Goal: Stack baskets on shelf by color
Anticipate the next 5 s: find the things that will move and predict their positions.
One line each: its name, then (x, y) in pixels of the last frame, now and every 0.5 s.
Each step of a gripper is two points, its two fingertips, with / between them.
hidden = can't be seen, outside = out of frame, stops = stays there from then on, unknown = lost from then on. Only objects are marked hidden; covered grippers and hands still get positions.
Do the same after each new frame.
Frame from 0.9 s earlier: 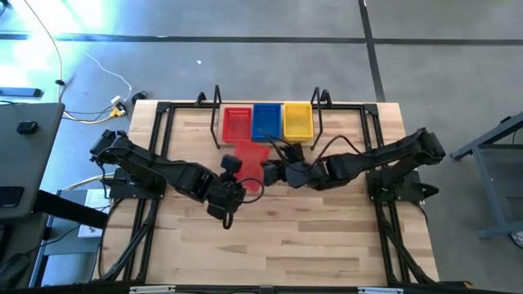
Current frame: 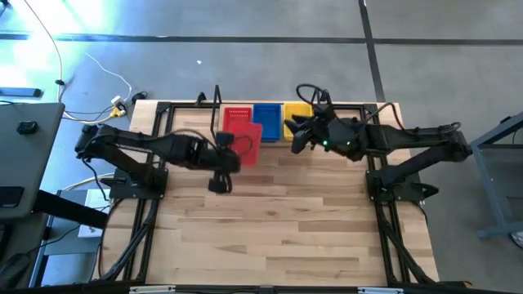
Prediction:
red plastic basket: (244, 143) (239, 123) (237, 118) stops
robot's left gripper: (236, 165)/(236, 165) (234, 140)/(234, 140) (234, 132)/(234, 132) (236, 133)/(236, 133) (233, 130)/(234, 131) (231, 130)/(232, 132) (231, 127)/(231, 134) (235, 136)/(236, 142) (230, 160)/(230, 166) (212, 166)/(212, 171) (207, 167)/(207, 172)
robot's right gripper: (284, 122)/(290, 118) (290, 105)/(296, 100) (294, 95)/(299, 91) (294, 92)/(300, 88) (295, 92)/(300, 87) (295, 92)/(300, 87) (295, 92)/(300, 87) (295, 93)/(300, 89) (295, 96)/(300, 93) (291, 106)/(296, 101) (323, 101)/(326, 96)

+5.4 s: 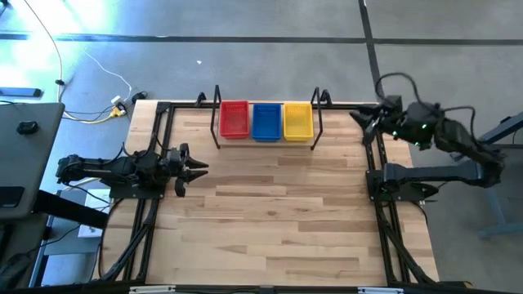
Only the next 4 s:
robot's right gripper: (349, 111)/(353, 105) (336, 137)/(338, 132) (326, 150)/(328, 145) (325, 154)/(327, 150) stops

